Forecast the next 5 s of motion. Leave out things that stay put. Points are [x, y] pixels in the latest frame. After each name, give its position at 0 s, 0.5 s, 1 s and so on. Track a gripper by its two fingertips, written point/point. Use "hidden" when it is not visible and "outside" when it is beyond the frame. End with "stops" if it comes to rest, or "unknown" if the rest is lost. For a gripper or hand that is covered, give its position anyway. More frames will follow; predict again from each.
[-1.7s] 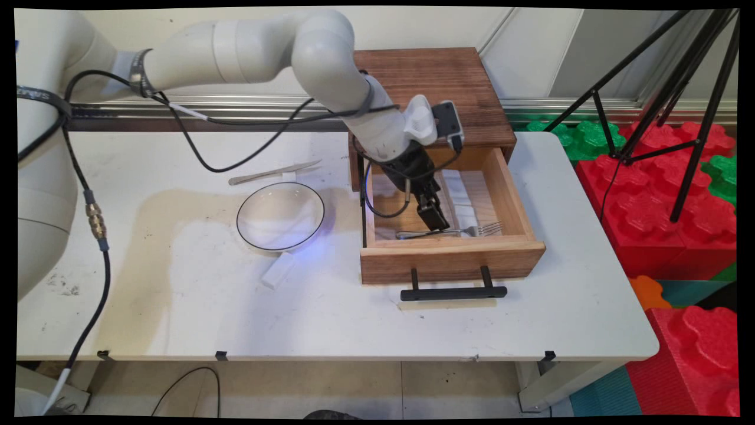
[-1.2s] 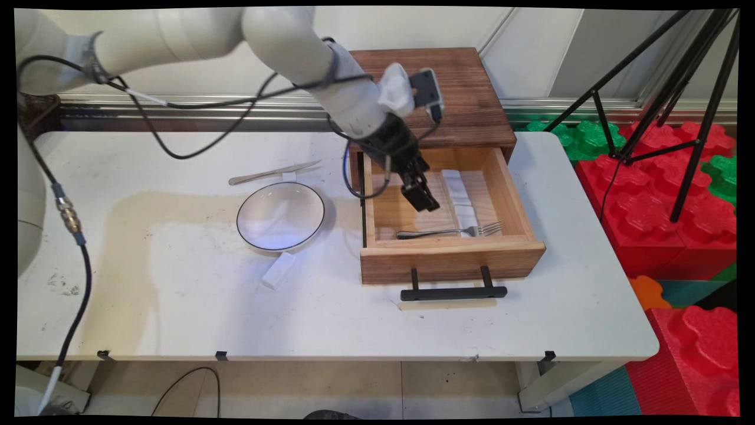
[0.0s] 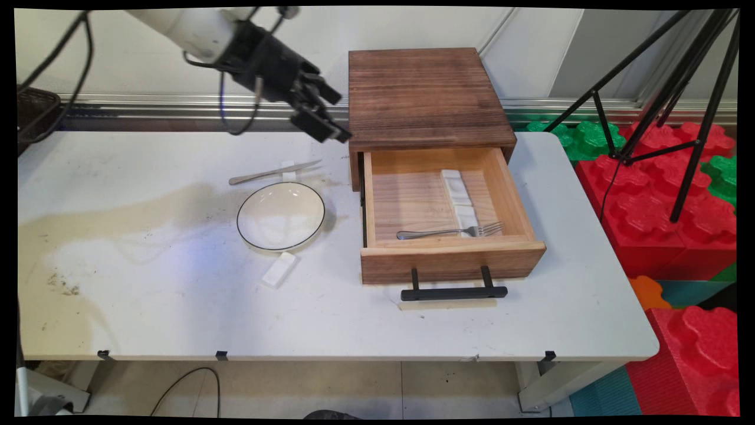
silver table knife: [275, 172] [275, 172] [275, 172] [275, 172] [275, 172] [275, 172] [275, 172] [275, 172] [273, 172] [267, 167] [258, 141]
black robot gripper: [347, 139]/[339, 99] [301, 132]/[292, 95] [271, 133]/[263, 97] [257, 146]/[251, 112] [252, 164]/[249, 132] [259, 176]/[257, 146] [267, 179]/[266, 151] [272, 179]/[272, 159] [272, 177]/[272, 167] [266, 173]/[266, 165] [257, 146]/[256, 138]

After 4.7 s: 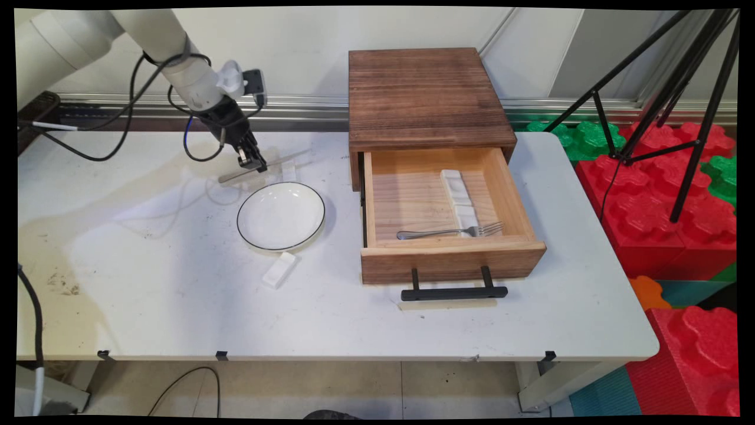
silver table knife: [264, 165] [254, 128] [244, 91] [247, 53] [265, 40] [312, 48] [384, 77] [423, 109] [436, 131] [443, 152] [449, 171]
black robot gripper: [263, 171]/[263, 163] [254, 134]/[253, 126] [245, 97]/[242, 89] [249, 60]/[245, 52] [271, 44]/[266, 35] [317, 53]/[311, 44] [379, 89]/[375, 81] [419, 119]/[416, 111] [434, 138]/[431, 130] [445, 160]/[442, 150] [455, 180]/[451, 169]

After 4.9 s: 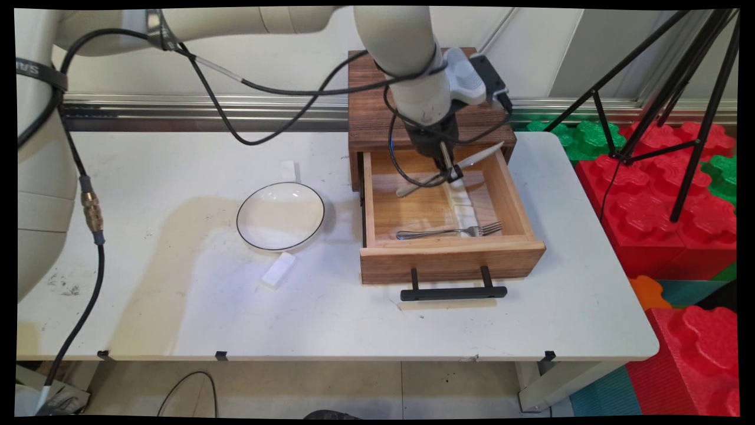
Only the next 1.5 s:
silver table knife: [449, 170] [444, 180] [437, 186] [436, 188]
black robot gripper: [455, 178]/[452, 168] [449, 189]/[446, 178] [442, 195]/[438, 184] [442, 198]/[438, 186]

